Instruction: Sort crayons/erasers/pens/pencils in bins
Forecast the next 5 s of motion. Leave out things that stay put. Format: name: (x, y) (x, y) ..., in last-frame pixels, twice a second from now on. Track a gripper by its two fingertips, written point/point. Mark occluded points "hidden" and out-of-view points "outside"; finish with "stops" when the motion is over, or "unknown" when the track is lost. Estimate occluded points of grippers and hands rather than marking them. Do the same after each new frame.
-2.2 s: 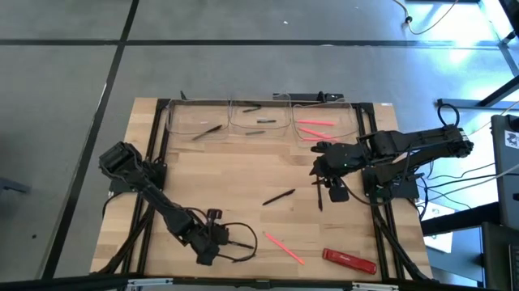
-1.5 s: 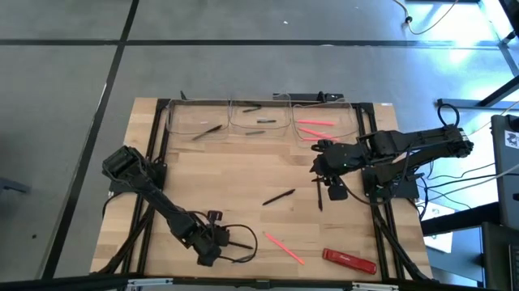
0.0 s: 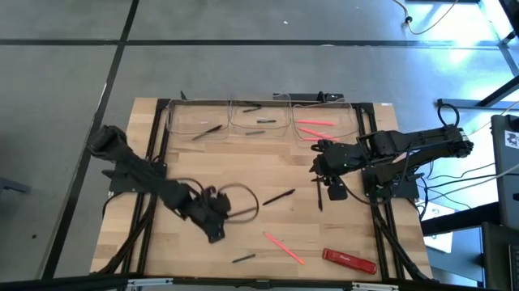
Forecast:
black pen: (239, 213) (218, 153) (205, 117) hidden hidden hidden hidden (204, 124) stops
robot's left gripper: (228, 218)/(228, 219) (210, 147)/(211, 147) (198, 122)/(199, 123) (198, 126)/(199, 127) (198, 129)/(200, 130) (201, 126)/(204, 129) (225, 159)/(226, 163) (237, 176)/(238, 181) stops
robot's right gripper: (312, 181)/(310, 173) (303, 163)/(303, 154) (300, 162)/(301, 153) (299, 151)/(301, 142) (299, 151)/(301, 142) (305, 158)/(307, 150) (308, 170)/(307, 162) (299, 187)/(297, 180) (293, 197)/(291, 190) (289, 200)/(286, 194) (288, 199)/(287, 196)

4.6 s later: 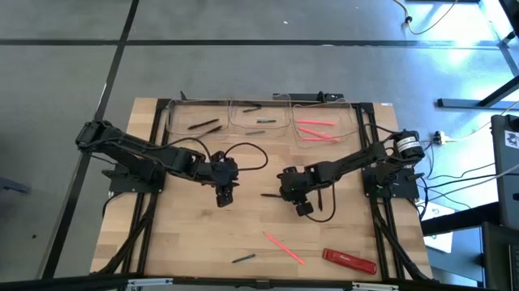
black pen: (278, 196) (278, 197) (270, 192) (242, 162) (230, 142) (235, 147) (238, 152) stops
robot's left gripper: (238, 180)/(239, 185) (238, 180)/(239, 185) (237, 180)/(237, 184) (222, 175)/(223, 179) (213, 164)/(213, 169) (211, 162)/(211, 167) (218, 156)/(218, 161) (235, 161)/(235, 165) (244, 158)/(243, 162) (248, 154)/(247, 158) (249, 155)/(248, 159)
robot's right gripper: (289, 200)/(286, 194) (288, 199)/(287, 196) (278, 194)/(278, 191) (252, 164)/(252, 161) (236, 129)/(236, 126) (229, 127)/(229, 124) (252, 130)/(252, 127) (274, 136)/(274, 133) (284, 144)/(283, 141) stops

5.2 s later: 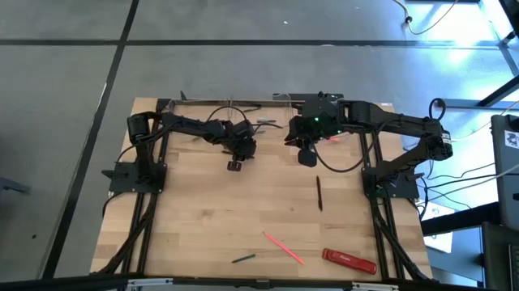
black pen: (238, 154) (238, 154) (235, 157) hidden (196, 117) (198, 124) (201, 130) stops
robot's left gripper: (249, 156)/(248, 160) (248, 159)/(247, 159) (247, 160)/(247, 160) (225, 121)/(226, 122) (207, 112)/(208, 112) (209, 119)/(209, 120) (205, 116)/(207, 119) (219, 127)/(220, 130) (230, 162)/(231, 166) (235, 175)/(236, 179) (229, 187)/(227, 192)
robot's right gripper: (285, 144)/(285, 141) (285, 144)/(285, 141) (285, 144)/(285, 141) (285, 144)/(285, 141) (285, 144)/(285, 141) (285, 144)/(285, 141) (286, 144)/(286, 141) (305, 158)/(305, 154) (312, 196)/(312, 193) (312, 228)/(311, 224) (306, 266)/(307, 263)

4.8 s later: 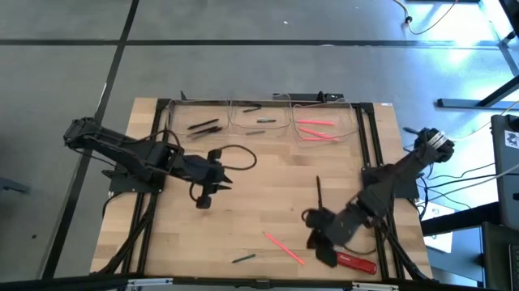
pink pencil: (284, 248) (284, 248) (284, 248) (284, 248) (284, 248) (284, 248) (284, 248) (282, 247) (274, 235) (282, 190) (295, 138)
robot's left gripper: (232, 183)/(231, 188) (228, 187)/(227, 192) (229, 187)/(228, 191) (228, 186)/(227, 191) (228, 186)/(227, 191) (228, 186)/(227, 191) (228, 186)/(227, 191) (228, 186)/(227, 191) (228, 186)/(227, 191) (226, 185)/(224, 189) (229, 166)/(229, 171)
robot's right gripper: (307, 247)/(307, 244) (306, 272)/(307, 269) (305, 273)/(306, 270) (293, 265)/(296, 255) (297, 268)/(300, 259) (301, 269)/(303, 261) (301, 267)/(303, 259) (301, 261)/(301, 260) (289, 251)/(290, 249) (299, 220)/(301, 219) (316, 158)/(317, 156)

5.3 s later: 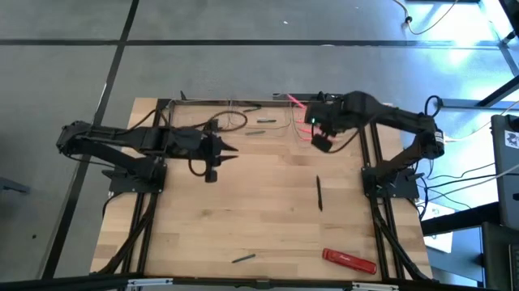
pink pencil: (303, 107) (310, 111) (313, 117) (316, 123) stops
robot's left gripper: (237, 152)/(237, 157) (242, 136)/(243, 141) (242, 136)/(243, 140) (242, 133)/(243, 137) (242, 133)/(243, 138) (241, 134)/(242, 139) (237, 145)/(237, 149) (236, 150)/(237, 154) stops
robot's right gripper: (326, 127)/(327, 125) (337, 113)/(337, 111) (340, 126)/(340, 124) (339, 131)/(339, 129) (338, 132)/(339, 127) (334, 127)/(336, 120) (320, 134)/(323, 126) (318, 172)/(324, 166) (323, 192)/(331, 187) (315, 199)/(322, 194) (316, 206)/(323, 202)

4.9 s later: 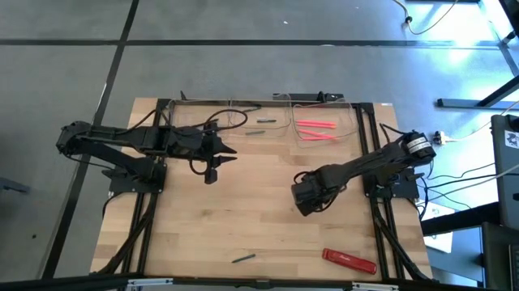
black pen: hidden hidden hidden hidden hidden hidden (274, 169) (251, 141) (227, 123) (212, 115) (204, 114)
robot's left gripper: (236, 153)/(237, 158) (237, 153)/(237, 158) (237, 153)/(237, 158) (237, 153)/(237, 158) (237, 153)/(237, 158) (237, 153)/(237, 158) (236, 153)/(236, 158) (221, 155)/(221, 159) (204, 154)/(205, 158) (196, 151)/(198, 154) (196, 151)/(198, 154)
robot's right gripper: (315, 205)/(322, 200) (317, 206)/(324, 202) (316, 208)/(322, 204) (317, 206)/(321, 204) (314, 206)/(316, 205) (303, 203)/(304, 202) (284, 185)/(285, 183) (264, 149)/(265, 148) (238, 129)/(238, 127) (222, 123)/(223, 121) (213, 119)/(214, 118)

